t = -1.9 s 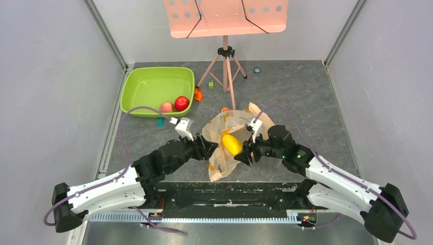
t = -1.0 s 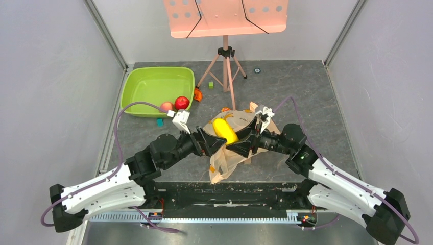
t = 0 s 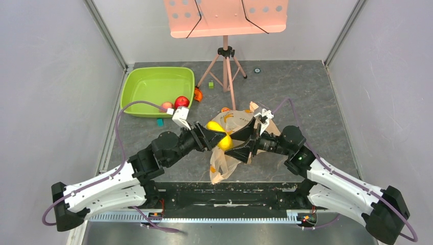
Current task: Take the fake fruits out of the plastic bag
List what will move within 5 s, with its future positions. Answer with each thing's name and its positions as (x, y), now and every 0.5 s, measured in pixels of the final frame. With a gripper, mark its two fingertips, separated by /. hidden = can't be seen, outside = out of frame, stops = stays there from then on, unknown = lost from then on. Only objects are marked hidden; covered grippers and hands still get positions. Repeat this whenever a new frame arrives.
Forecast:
yellow fake mango: (219, 135) (183, 108) (164, 98) (157, 96) (155, 98) (151, 101) (147, 104) (144, 107) stops
robot's left gripper: (216, 132)/(224, 132) (171, 106)/(181, 100) (152, 90)/(159, 82) (153, 101)/(160, 92) (145, 97)/(156, 83) (179, 90)/(192, 82) (201, 113)/(214, 109) (204, 126)/(217, 122) (207, 130)/(217, 127) (213, 131)/(217, 130) (215, 131)/(217, 131)
robot's right gripper: (225, 151)/(229, 136) (234, 142)/(247, 131) (239, 146)/(253, 136) (240, 149)/(254, 138) (240, 152)/(253, 140) (236, 153)/(246, 145) (235, 142)/(243, 139) (229, 137)/(237, 135) (225, 133)/(235, 132) (222, 131)/(231, 129) (224, 130)/(226, 130)

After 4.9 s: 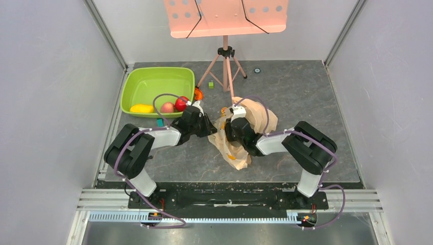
green fake grape bunch: hidden (229, 133) (237, 135) (234, 145) (230, 155) (231, 160) (236, 163) (237, 159) (236, 154) stops
translucent peach plastic bag: (243, 132) (240, 137) (238, 141) (237, 144) (235, 147) (234, 146) (232, 140) stops
robot's left gripper: (215, 131)/(217, 131) (213, 135)/(214, 135) (208, 137)/(209, 137) (207, 134)/(207, 134) (210, 132)/(210, 132) (207, 128)/(207, 128) (197, 126)/(207, 123) (199, 126)/(212, 124) (203, 126)/(214, 126) (210, 133)/(218, 136) (223, 145)/(228, 147)
robot's right gripper: (224, 130)/(226, 130) (232, 129)/(233, 129) (244, 128)/(244, 128) (248, 148)/(248, 147) (236, 155)/(236, 155) (234, 161)/(234, 160) (240, 163)/(240, 163) (243, 157)/(244, 156) (241, 157)/(241, 156) (239, 156)/(239, 155) (238, 157)/(238, 155)

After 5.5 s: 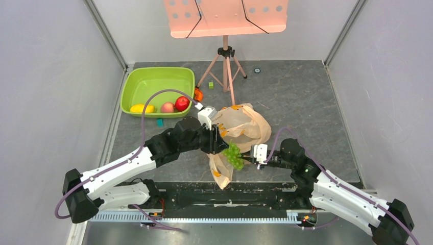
green fake grape bunch: (233, 155) (233, 155) (234, 155) (234, 155) (235, 155) (235, 155) (236, 155) (236, 155) (235, 155) (235, 148) (233, 144)
robot's left gripper: (223, 144)/(228, 145) (226, 145)/(229, 146) (226, 146)/(229, 147) (228, 146)/(229, 146) (226, 145)/(230, 148) (227, 149)/(229, 150) (226, 151)/(229, 155) (228, 154)/(228, 154) (225, 150)/(225, 150) (229, 145)/(229, 145) (232, 141)/(232, 141)
robot's right gripper: (238, 156)/(238, 155) (238, 156)/(238, 155) (238, 156)/(238, 155) (239, 155)/(239, 153) (239, 154)/(239, 153) (239, 154)/(239, 153) (239, 154)/(240, 153) (240, 154)/(240, 153) (240, 156)/(241, 153) (240, 162)/(244, 144) (242, 159)/(248, 139)

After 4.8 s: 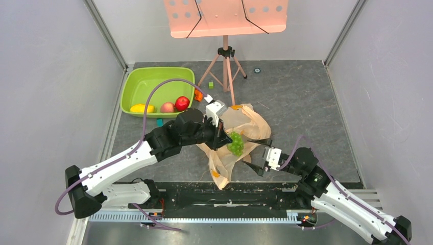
green fake grape bunch: (235, 143) (232, 146) (232, 149) (233, 149) (233, 151) (235, 153) (234, 150) (232, 146) (224, 138) (189, 113) (167, 91)
robot's left gripper: (232, 140)/(232, 140) (230, 142)/(230, 142) (229, 144)/(229, 144) (230, 145)/(230, 145) (231, 147)/(231, 147) (233, 149)/(233, 149) (233, 149)/(233, 149) (226, 139)/(234, 155) (201, 130)/(215, 144) (174, 126)/(191, 135) (167, 125)/(185, 133)
robot's right gripper: (241, 160)/(246, 141) (243, 158)/(251, 137) (241, 141)/(250, 135) (240, 140)/(245, 137) (239, 139)/(242, 137) (238, 139)/(241, 137) (239, 139)/(239, 139) (238, 137)/(238, 137) (226, 122)/(227, 122) (186, 97)/(186, 97) (161, 77)/(161, 77)

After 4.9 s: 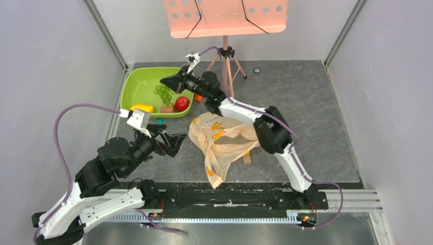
green fake grape bunch: (163, 94) (175, 85) (179, 87) (179, 97) stops
translucent peach plastic bag: (226, 141) (226, 141) (226, 141) (226, 141) (226, 141) (226, 141) (225, 141) (224, 141) (220, 139) (241, 128) (265, 128)
robot's left gripper: (168, 125)/(186, 133) (166, 126)/(184, 133) (167, 127)/(185, 134) (167, 127)/(185, 134) (167, 129)/(184, 136) (166, 134)/(183, 138) (170, 137)/(186, 141) stops
robot's right gripper: (161, 80)/(162, 80) (172, 75)/(172, 75) (175, 77)/(175, 77) (168, 95)/(171, 93) (168, 99)/(177, 89) (198, 101)/(212, 90) (238, 120)/(257, 109) (244, 144)/(256, 127) (247, 124)/(247, 124) (256, 97)/(257, 97) (261, 94)/(261, 94)

